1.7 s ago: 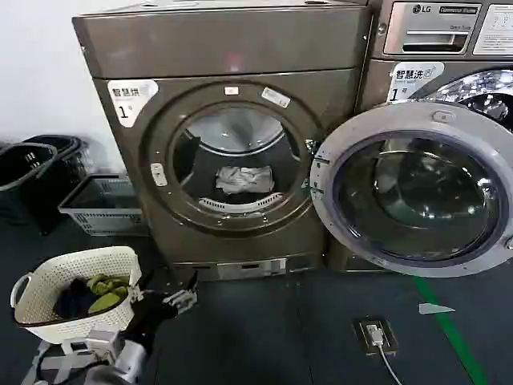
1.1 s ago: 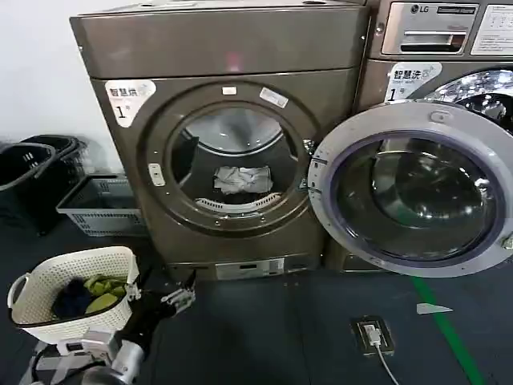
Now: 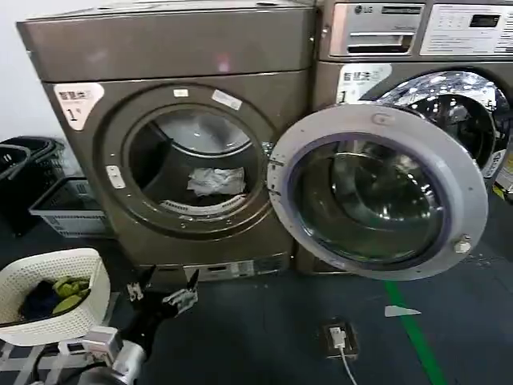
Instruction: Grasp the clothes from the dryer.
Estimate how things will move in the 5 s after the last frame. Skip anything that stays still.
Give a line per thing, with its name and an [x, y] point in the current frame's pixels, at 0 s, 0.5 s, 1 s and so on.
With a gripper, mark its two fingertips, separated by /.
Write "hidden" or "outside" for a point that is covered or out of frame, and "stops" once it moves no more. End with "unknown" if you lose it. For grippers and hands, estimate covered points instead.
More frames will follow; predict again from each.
gray garment: [216, 181] [214, 183] [214, 188] [214, 195] [212, 202] [211, 209] [210, 217] [209, 226] [209, 235] [207, 245] [207, 249]
black robot gripper: [155, 264]/[198, 269] [155, 261]/[198, 267] [155, 259]/[198, 265] [154, 258]/[198, 264] [155, 257]/[199, 263] [155, 257]/[200, 263] [155, 257]/[200, 263] [155, 257]/[200, 263] [155, 257]/[200, 264] [156, 258]/[201, 264] [160, 253]/[203, 258]

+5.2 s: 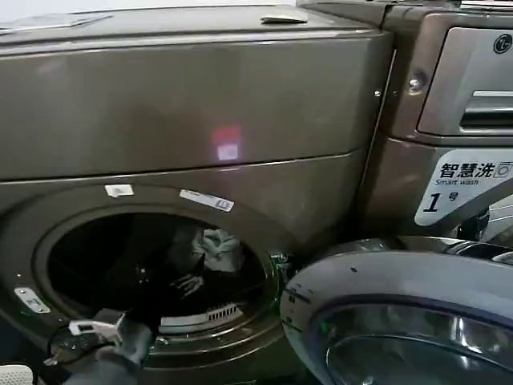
black robot gripper: [162, 249]/[204, 254] [175, 222]/[209, 230] [180, 206]/[209, 214] [182, 201]/[208, 208] [182, 210]/[206, 216] [179, 224]/[205, 228] [176, 238]/[203, 240] [172, 252]/[202, 253] [178, 253]/[198, 254] [184, 255]/[194, 256] [193, 249]/[200, 250]

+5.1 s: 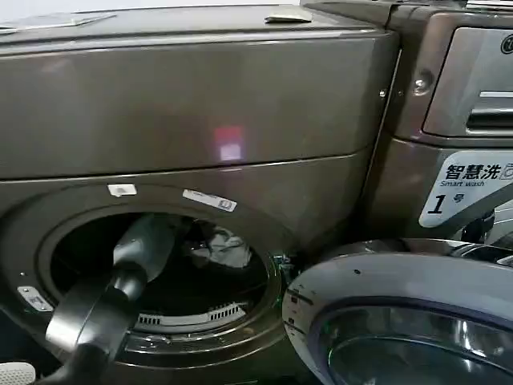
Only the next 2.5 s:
black robot gripper: [196, 247]/[202, 249] [192, 232]/[198, 234] [189, 217]/[195, 219] [186, 202]/[192, 204] stops

